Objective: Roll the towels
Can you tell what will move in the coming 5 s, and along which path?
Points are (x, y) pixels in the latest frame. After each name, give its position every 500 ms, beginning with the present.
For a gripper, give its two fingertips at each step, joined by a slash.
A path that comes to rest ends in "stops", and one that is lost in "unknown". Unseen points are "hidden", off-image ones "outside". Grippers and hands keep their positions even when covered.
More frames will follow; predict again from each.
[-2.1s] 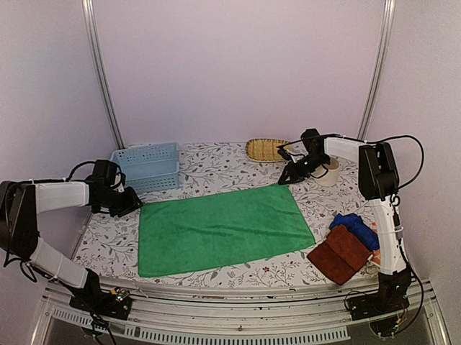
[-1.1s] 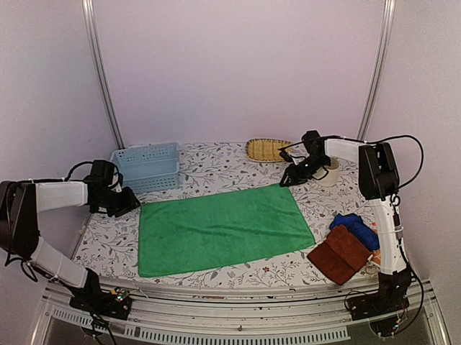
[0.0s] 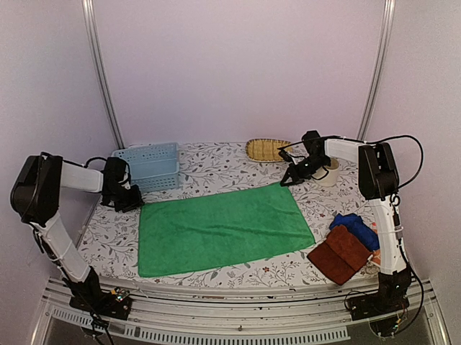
green towel: (221, 229) (221, 229) (221, 229) (221, 225) (222, 221) (223, 222) (224, 226) (225, 229) (226, 232) (227, 236) (228, 237)
robot's left gripper: (136, 207)/(144, 204) (140, 206)/(145, 205) (140, 207)/(145, 206) (143, 205)/(143, 205) (139, 191)/(139, 191) (137, 188)/(137, 188) (136, 205)/(136, 205) (140, 222)/(140, 222) (140, 235)/(140, 235) (143, 245)/(143, 245) (141, 251)/(141, 251)
robot's right gripper: (282, 184)/(283, 184) (282, 185)/(283, 185) (282, 185)/(283, 185) (283, 177)/(283, 177) (285, 172)/(285, 172) (289, 172)/(289, 171) (295, 181)/(296, 181) (302, 196)/(302, 196) (307, 208)/(307, 208) (310, 218)/(310, 218) (312, 222)/(312, 221)

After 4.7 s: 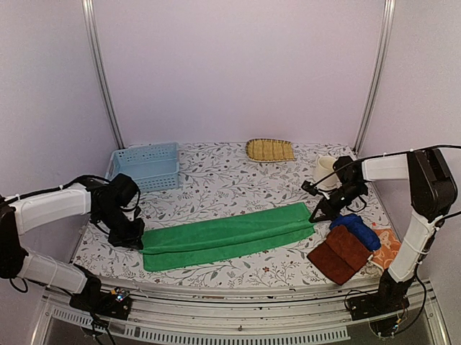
green towel: (228, 237) (228, 238) (228, 238) (228, 238) (228, 238) (229, 236) (231, 230) (232, 227) (234, 226) (236, 225) (239, 224)
robot's left gripper: (142, 248)/(142, 248) (141, 255)/(141, 255) (138, 252)/(147, 250) (138, 234)/(150, 231) (144, 232)/(150, 231) (149, 233)/(149, 233) (152, 227)/(152, 227) (150, 219)/(157, 218) (170, 228)/(174, 228) stops
robot's right gripper: (311, 220)/(311, 220) (312, 223)/(312, 222) (318, 234)/(318, 228) (307, 201)/(311, 196) (303, 203)/(308, 199) (301, 204)/(302, 204) (299, 189)/(300, 188) (302, 193)/(308, 190) (302, 202)/(308, 198) (303, 204)/(309, 199) (311, 198)/(312, 197)

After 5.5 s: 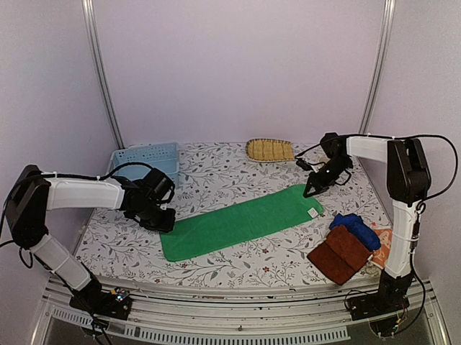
green towel: (242, 223) (239, 223) (231, 226) (220, 229) (213, 231) (209, 233) (206, 235) (204, 235) (200, 234) stops
robot's left gripper: (168, 228)/(172, 229) (165, 231)/(169, 231) (161, 239)/(165, 239) (160, 242)/(163, 242) (160, 243)/(163, 242) (160, 242)/(162, 242) (160, 242)/(163, 242) (160, 242)/(162, 241) (152, 238)/(155, 238) (157, 215)/(161, 215) (159, 234)/(161, 234)
robot's right gripper: (306, 195)/(306, 195) (287, 191)/(287, 192) (251, 203)/(252, 203) (216, 212)/(216, 212) (194, 219)/(195, 220) (182, 228)/(182, 228) (173, 229)/(174, 229) (171, 228)/(172, 228) (165, 232)/(169, 235) (192, 193)/(194, 194) (213, 208)/(215, 206)

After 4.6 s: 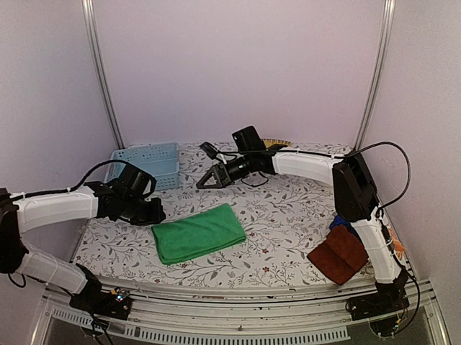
green towel: (200, 234) (201, 233) (208, 231) (218, 230) (224, 227) (232, 221) stops
robot's left gripper: (161, 217)/(165, 217) (159, 233)/(161, 233) (181, 206)/(183, 206) (209, 197)/(214, 198) (175, 229)/(180, 230) (203, 202)/(208, 203) (203, 199)/(203, 199) (219, 240)/(219, 240) (222, 250)/(222, 250) (216, 226)/(220, 230) (185, 199)/(206, 210)
robot's right gripper: (197, 188)/(200, 188) (214, 212)/(216, 210) (244, 222)/(246, 220) (252, 229)/(253, 227) (269, 211)/(270, 208) (270, 215)/(272, 212) (258, 186)/(260, 183) (237, 202)/(239, 201) (240, 211)/(242, 211) (258, 164)/(261, 155) (268, 199)/(268, 183)

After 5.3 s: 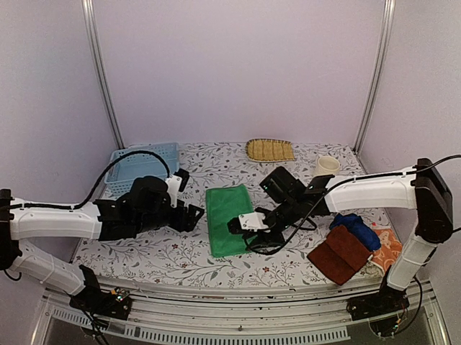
green towel: (233, 220) (233, 220) (233, 222) (235, 228) (236, 230) (237, 232) (239, 235) (240, 236) (238, 236) stops
robot's left gripper: (183, 204)/(203, 211) (187, 210)/(206, 217) (191, 214)/(207, 221) (204, 229)/(215, 238) (225, 254)/(230, 269) (240, 262)/(241, 267) (242, 268)/(242, 269) (246, 264)/(246, 264) (241, 267)/(241, 268) (241, 265)/(242, 265) (232, 258)/(236, 259)
robot's right gripper: (248, 248)/(244, 237) (249, 255)/(246, 243) (247, 250)/(246, 246) (249, 258)/(249, 256) (250, 256)/(249, 255) (254, 258)/(253, 257) (262, 262)/(259, 257) (274, 252)/(270, 242) (259, 268)/(254, 256) (255, 272)/(251, 260) (249, 269)/(248, 266)

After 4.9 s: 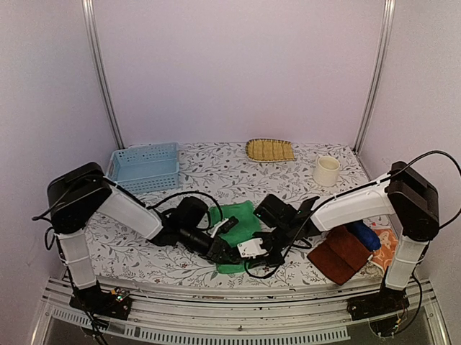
green towel: (236, 236) (237, 245) (237, 244) (237, 244) (239, 242) (240, 240) (241, 240) (241, 240) (239, 240) (240, 249) (240, 247)
robot's left gripper: (236, 262)/(239, 262) (217, 268)/(222, 276) (240, 268)/(243, 279) (241, 271)/(241, 273) (244, 269)/(244, 270) (247, 265)/(247, 265) (246, 264)/(247, 264) (245, 263)/(246, 263) (243, 262)/(243, 262) (210, 250)/(214, 254) (222, 269)/(226, 279)
robot's right gripper: (249, 267)/(248, 264) (248, 272)/(247, 271) (249, 272)/(248, 271) (250, 271)/(249, 270) (277, 232)/(273, 224) (270, 269)/(266, 256) (259, 273)/(254, 260) (255, 268)/(251, 255) (253, 264)/(251, 261) (251, 274)/(249, 272) (250, 270)/(249, 269)

